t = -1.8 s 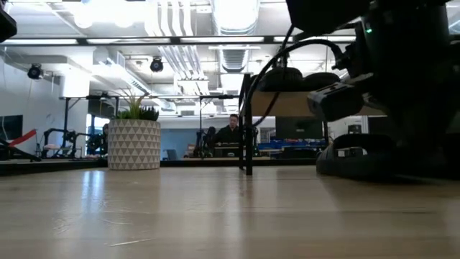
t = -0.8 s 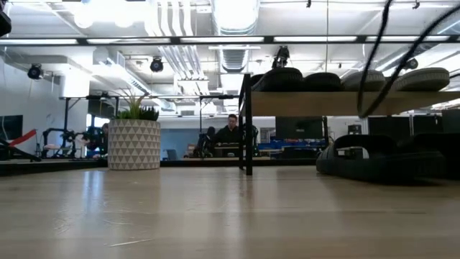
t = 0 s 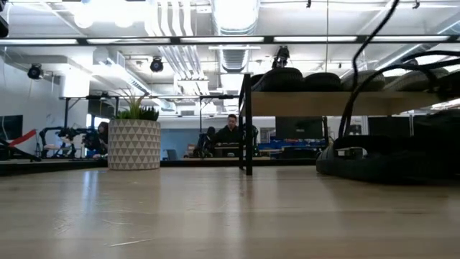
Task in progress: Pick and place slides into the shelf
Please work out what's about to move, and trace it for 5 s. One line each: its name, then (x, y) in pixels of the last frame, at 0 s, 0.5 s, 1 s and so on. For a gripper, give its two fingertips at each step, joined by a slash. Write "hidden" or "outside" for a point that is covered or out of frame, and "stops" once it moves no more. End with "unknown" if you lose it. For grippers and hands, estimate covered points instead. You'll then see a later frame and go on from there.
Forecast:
black slide sandal: (379, 160) (379, 160) (379, 160) (379, 160) (374, 159) (354, 158) (353, 158) (350, 158) (344, 158) (338, 156) (337, 157)
black slide sandal: (427, 156) (417, 156) (407, 157) (402, 157) (401, 157) (395, 157) (395, 157) (395, 157) (394, 157) stops
robot's right gripper: outside outside outside outside (423, 189)/(423, 189) (385, 154)/(385, 154) (398, 154)/(398, 154) (381, 163)/(381, 163) (365, 179)/(365, 179) (361, 156)/(361, 156) (445, 151)/(445, 151)

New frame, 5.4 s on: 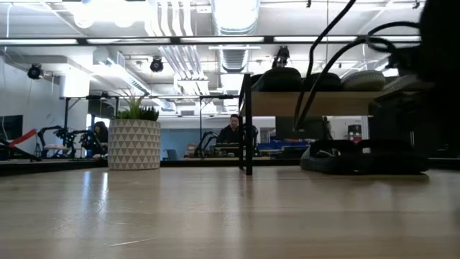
robot's right gripper: (454, 155)/(454, 155) (440, 159)/(440, 159) outside (344, 106)/(344, 106) (301, 143)/(301, 143) (409, 128)/(409, 128) (434, 127)/(434, 127) (418, 164)/(418, 164) (386, 160)/(386, 160) (409, 166)/(409, 166) (377, 145)/(377, 145)

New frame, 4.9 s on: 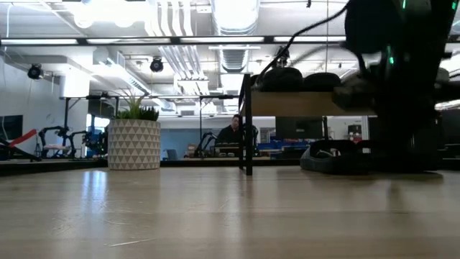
robot's left gripper: outside outside outside outside outside outside outside outside outside outside (189, 3)/outside
robot's right gripper: (389, 156)/(389, 156) (317, 27)/(317, 27) outside outside outside outside outside outside outside outside outside

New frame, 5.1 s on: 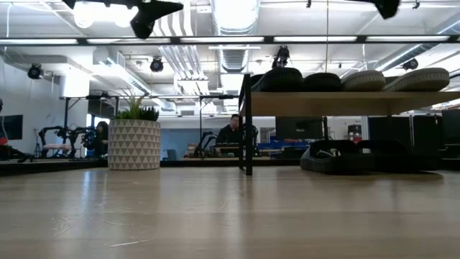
wooden shoe shelf with black frame: (355, 114) (355, 114) (355, 114) (351, 113) (347, 112) (346, 112) (346, 112) (346, 112) (344, 112) stops
black slipper: (277, 80) (277, 80) (277, 80) (271, 79) (263, 79) (262, 78) (262, 78) (262, 78) (260, 78) stops
black slipper: (320, 82) (320, 82) (320, 82) (315, 81) (309, 80) (308, 80) (308, 80) (308, 80) (306, 80) stops
white slipper: (362, 81) (362, 81) (362, 81) (358, 80) (353, 78) (352, 78) (352, 78) (352, 78) (351, 78) stops
white slipper: (418, 80) (418, 80) (418, 80) (415, 78) (411, 76) (410, 76) (410, 76) (410, 76) (408, 76) (405, 76) (404, 76)
robot's left gripper: (183, 5)/outside (162, 28)/(160, 8) (151, 60)/(150, 41) (146, 74)/(146, 55) (148, 69)/(149, 52) (150, 53)/(149, 36) (153, 27)/(149, 8) (161, 26)/(156, 7) (158, 9)/outside (163, 21)/(156, 1) (162, 18)/outside
robot's right gripper: outside outside/(365, 25) (374, 16)/(370, 39) (376, 5)/(363, 32) outside/(369, 17) outside outside (396, 26)/(409, 31) (438, 78)/(441, 78) (426, 95)/(426, 95) (416, 86)/(416, 86)

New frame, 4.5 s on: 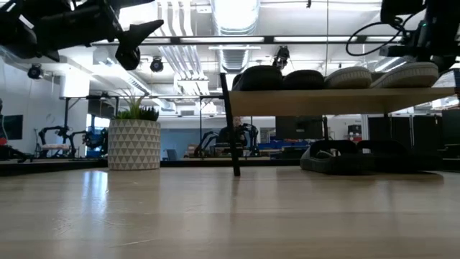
wooden shoe shelf with black frame: (341, 112) (340, 112) (339, 112) (339, 112) (335, 113) (331, 114) stops
white slipper: (405, 76) (404, 76) (402, 76) (402, 77) (399, 81) (393, 83) stops
robot's left gripper: (163, 21)/(156, 1) (162, 18)/outside (162, 18)/outside (160, 14)/outside (161, 16)/outside (162, 18)/outside (162, 8)/outside (193, 43)/(185, 16) (208, 33)/(200, 1) (221, 68)/(221, 67) (238, 90)/(238, 90)
robot's right gripper: (426, 95)/(426, 95) (416, 86)/(416, 86) (446, 61)/(446, 61) outside outside outside (444, 53)/(444, 53) (449, 61)/(449, 61) (452, 59)/(452, 59) stops

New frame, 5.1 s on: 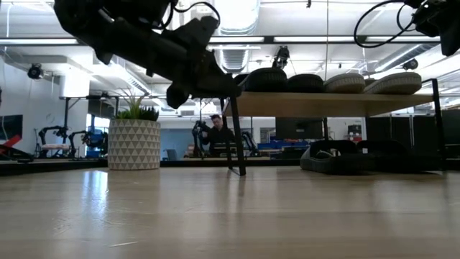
black slide sandal: (397, 156) (397, 156) (397, 156) (397, 156) (397, 156) (397, 156) (397, 156) (395, 156) (385, 156) (383, 156) (381, 156)
black slipper: (262, 81) (254, 89) stops
black slipper: (305, 83) (294, 90) stops
white slipper: (344, 83) (333, 89) stops
white slipper: (393, 83) (383, 86) stops
robot's left gripper: (237, 93)/(237, 93) (228, 105)/(228, 105) (208, 87)/(208, 87) (201, 78)/(202, 78) (203, 77)/(203, 77) (203, 75)/(203, 75) (200, 79)/(200, 79) (200, 81)/(200, 81) (197, 85)/(197, 85) stops
robot's right gripper: (453, 57)/(453, 57) (453, 57)/(453, 57) outside (427, 82)/(427, 82) outside (405, 1)/(405, 1) outside outside (441, 164)/(441, 164) (408, 168)/(408, 168) (384, 158)/(384, 158)

